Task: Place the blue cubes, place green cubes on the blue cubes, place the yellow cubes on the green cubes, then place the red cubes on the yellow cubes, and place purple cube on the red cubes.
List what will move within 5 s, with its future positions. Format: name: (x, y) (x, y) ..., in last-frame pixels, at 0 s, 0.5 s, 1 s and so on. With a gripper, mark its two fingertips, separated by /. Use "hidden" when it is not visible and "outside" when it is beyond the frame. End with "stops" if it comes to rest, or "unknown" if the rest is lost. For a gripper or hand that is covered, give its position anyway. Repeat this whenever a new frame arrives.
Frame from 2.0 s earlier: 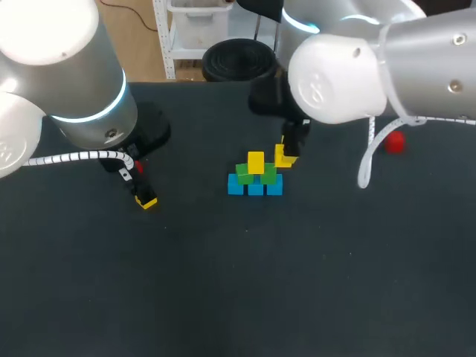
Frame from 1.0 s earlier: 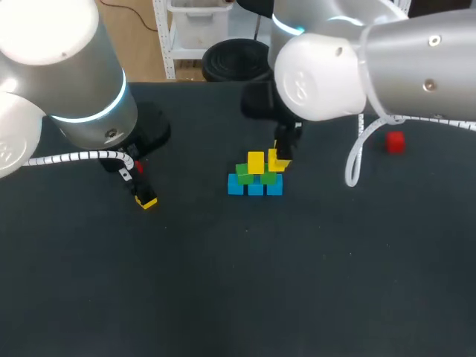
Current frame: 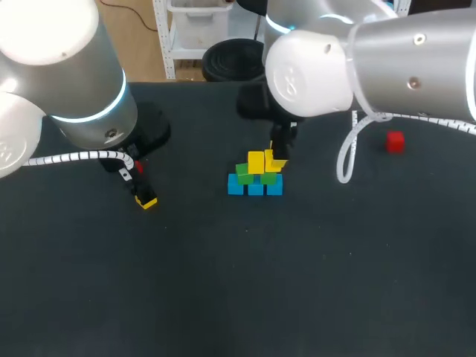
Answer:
robot's right gripper: (278, 165)/(276, 155) (277, 165)/(276, 155) (278, 166)/(276, 155) (279, 175)/(275, 150) (278, 171)/(275, 141) (297, 153)/(297, 121) (334, 157)/(336, 121) (366, 153)/(374, 114) (383, 153)/(396, 112) (384, 155)/(399, 112) (384, 155)/(400, 111)

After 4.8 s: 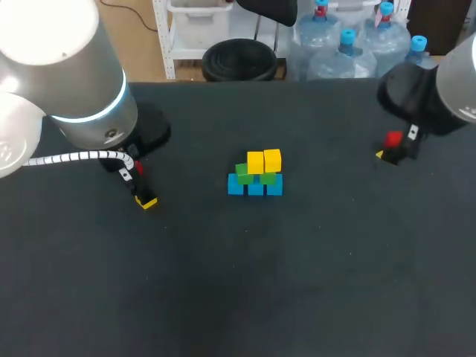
yellow cube: (145, 196) (145, 196) (145, 196) (145, 196) (145, 196) (145, 196) (145, 196) (151, 194) (165, 187) (180, 180) (199, 168)
robot's left gripper: (122, 160)/(146, 197) (122, 160)/(146, 197) (122, 160)/(146, 197) (122, 160)/(146, 197) (116, 166)/(144, 199) (133, 178)/(158, 209) (130, 174)/(153, 202) (139, 185)/(151, 201) (150, 186)/(156, 196) (180, 171)/(181, 184) (202, 154)/(202, 168)

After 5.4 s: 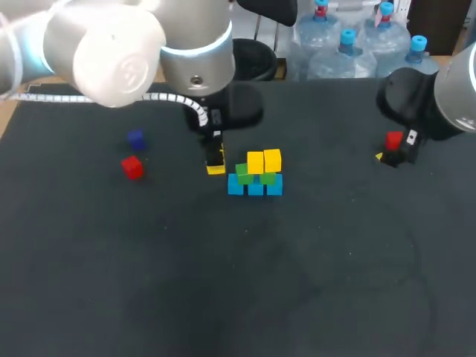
yellow cube: (216, 163) (231, 164) (239, 167) (239, 167) (238, 166) (236, 165) (234, 160) (235, 162) stops
robot's left gripper: (217, 153)/(217, 165) (233, 154)/(232, 167) (242, 158)/(241, 170) (242, 159)/(241, 171) (240, 157)/(240, 169) (237, 156)/(237, 167) (235, 151)/(235, 162) (238, 154)/(238, 164) stops

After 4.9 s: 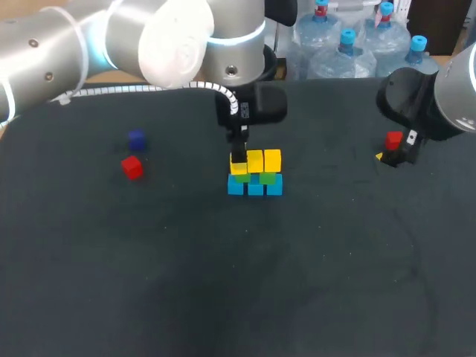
robot's left gripper: (241, 155)/(241, 166) (241, 154)/(241, 165) (241, 150)/(241, 173) (229, 130)/(231, 162) (183, 122)/(196, 154) (134, 130)/(155, 161) (121, 148)/(141, 178) (122, 157)/(142, 185) (122, 153)/(142, 179) (119, 154)/(138, 179) (125, 157)/(137, 172)

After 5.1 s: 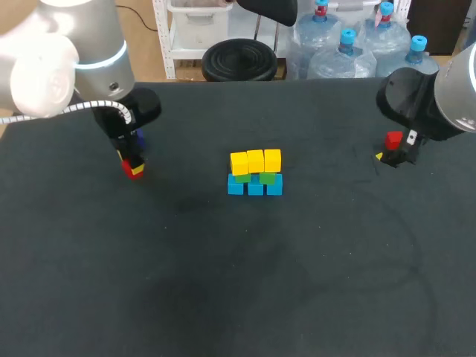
red cube: (132, 167) (145, 167) (168, 158) (194, 147) (220, 147) (237, 147) (245, 148) stops
robot's left gripper: (127, 159)/(136, 170) (141, 161)/(145, 170) (164, 142)/(167, 153) (193, 134)/(196, 146) (221, 134)/(222, 146) (236, 136)/(237, 148) (246, 138)/(247, 150) (248, 138)/(249, 149) (247, 139)/(248, 150) (247, 139)/(249, 153) (243, 114)/(249, 147)

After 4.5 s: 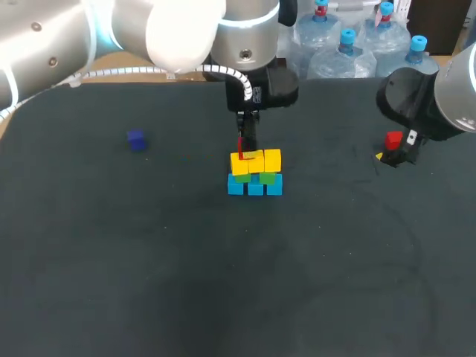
robot's left gripper: (247, 139)/(249, 153) (243, 114)/(249, 147) (203, 81)/(218, 116) (137, 75)/(168, 110) (96, 92)/(135, 123) (95, 110)/(133, 139) (94, 115)/(132, 143) stops
robot's right gripper: (384, 156)/(401, 111) (384, 156)/(401, 111) (384, 156)/(401, 111) (384, 156)/(401, 111) (384, 156)/(401, 111) (384, 156)/(401, 111) (384, 156)/(401, 111) (388, 167)/(399, 122) (404, 155)/(403, 112) (403, 152)/(398, 114) (402, 149)/(394, 115)

